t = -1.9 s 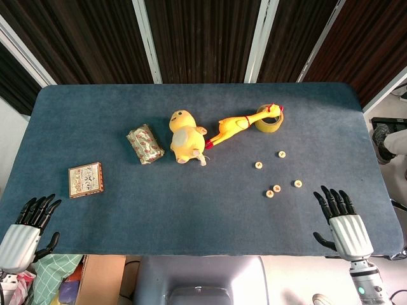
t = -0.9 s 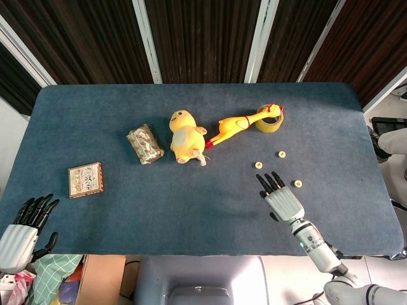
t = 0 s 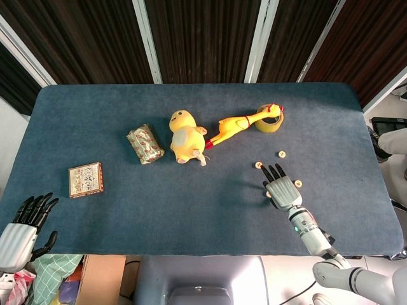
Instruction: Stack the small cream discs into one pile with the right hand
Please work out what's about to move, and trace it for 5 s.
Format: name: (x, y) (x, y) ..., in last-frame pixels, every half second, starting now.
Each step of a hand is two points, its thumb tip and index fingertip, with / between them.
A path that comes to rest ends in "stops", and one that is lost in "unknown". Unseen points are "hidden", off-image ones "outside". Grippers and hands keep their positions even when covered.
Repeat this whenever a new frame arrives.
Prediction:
cream wooden disc: (270, 194) (269, 194) (279, 189) stops
cream wooden disc: (298, 184) (298, 184) hidden hidden hidden hidden (298, 184) (296, 184) (291, 184) (283, 184) (279, 185)
right robot hand: (271, 199)/(266, 187) (270, 198)/(266, 188) (279, 193)/(276, 182) (280, 192)/(276, 182) (277, 193)/(273, 180) (292, 192)/(288, 178) (300, 190)/(297, 178) (298, 188)/(296, 178) (293, 189)/(291, 179) (285, 189)/(283, 179) (280, 189)/(278, 179)

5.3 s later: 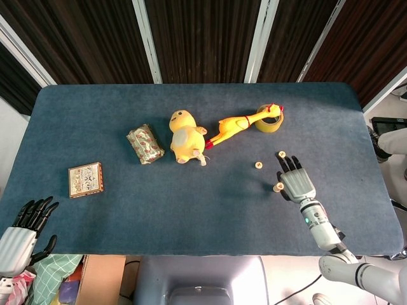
cream wooden disc: (258, 165) (258, 165) (258, 165) (258, 165) (258, 165) (258, 165) (256, 166) (268, 179) (279, 186) stops
right robot hand: (281, 191)/(279, 180) (280, 185)/(277, 171) (272, 174)/(270, 158) (260, 169)/(258, 155) (258, 170)/(256, 159) (259, 170)/(258, 160) (257, 170)/(256, 161) (269, 183)/(267, 174) (280, 190)/(278, 180) stops

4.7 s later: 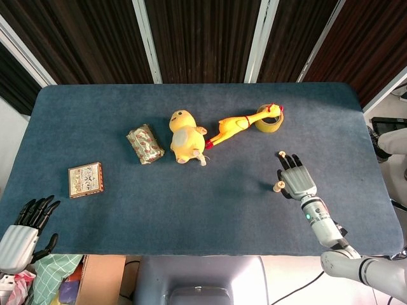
cream wooden disc: (282, 154) (282, 154) (282, 154) (282, 154) (282, 154) (282, 154) (282, 154) (281, 154) (272, 158) (277, 179) (284, 183)
right robot hand: (282, 189)/(280, 179) (284, 184)/(280, 173) (297, 169)/(296, 153) (292, 158)/(291, 143) (283, 157)/(281, 144) (284, 159)/(283, 148) (282, 159)/(281, 149) (280, 158)/(279, 149) (271, 163)/(270, 153) (277, 183)/(274, 173) (284, 187)/(281, 178)

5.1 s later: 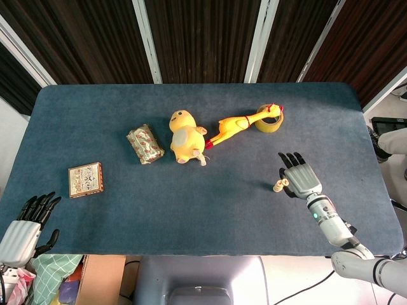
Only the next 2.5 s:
right robot hand: (285, 187)/(282, 177) (282, 187)/(279, 178) (282, 187)/(279, 177) (283, 187)/(277, 173) (297, 203)/(293, 175) (315, 227)/(317, 187)

